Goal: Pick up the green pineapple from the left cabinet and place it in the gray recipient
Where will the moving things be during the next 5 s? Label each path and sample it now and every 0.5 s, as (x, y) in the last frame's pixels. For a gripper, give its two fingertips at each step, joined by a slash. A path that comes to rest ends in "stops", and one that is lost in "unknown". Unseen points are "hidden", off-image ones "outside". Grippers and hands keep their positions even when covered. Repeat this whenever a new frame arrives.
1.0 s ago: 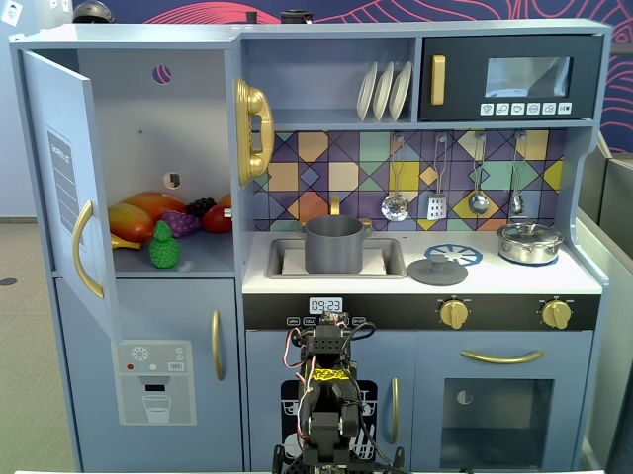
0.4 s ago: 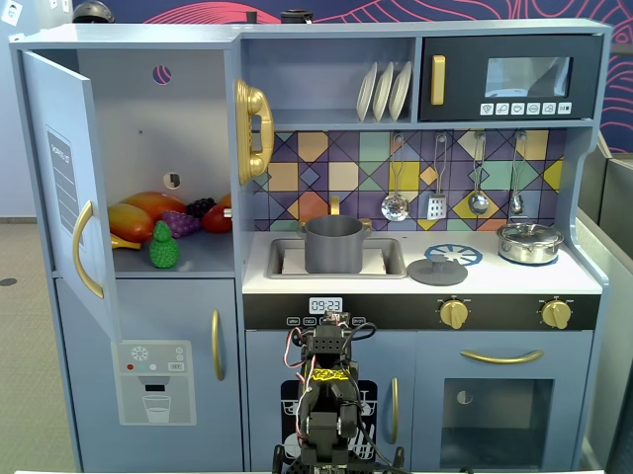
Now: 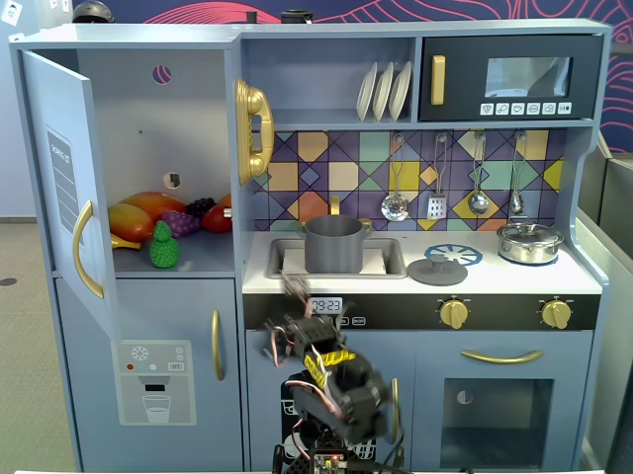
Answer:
green toy pineapple: (164, 246) (164, 246) (164, 246) (164, 246) (169, 239) (182, 223) (195, 206) (252, 184) hidden hidden hidden
black robot gripper: (265, 324)/(271, 322) (175, 274)/(181, 270) (155, 262)/(198, 245) (147, 260)/(188, 244) (148, 253)/(188, 238) (162, 237)/(197, 224) (176, 220)/(207, 209) (252, 195)/(280, 191) (314, 196)/(341, 196) (318, 209)/(351, 208) (319, 234)/(357, 233)

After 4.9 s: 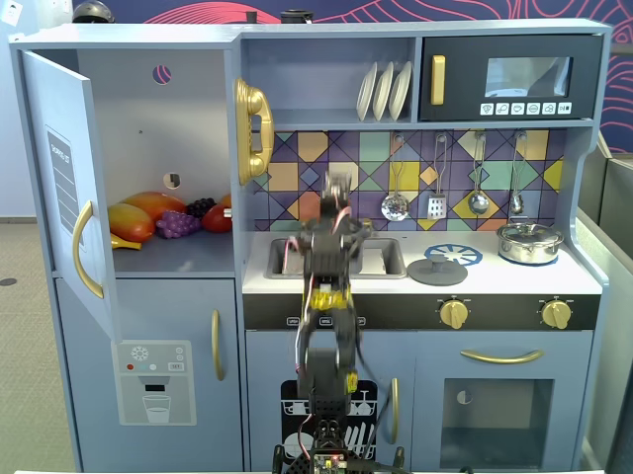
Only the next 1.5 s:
black robot gripper: (318, 223)/(360, 221) (323, 279)/(347, 278) (327, 336)/(334, 336) (327, 329)/(333, 329)

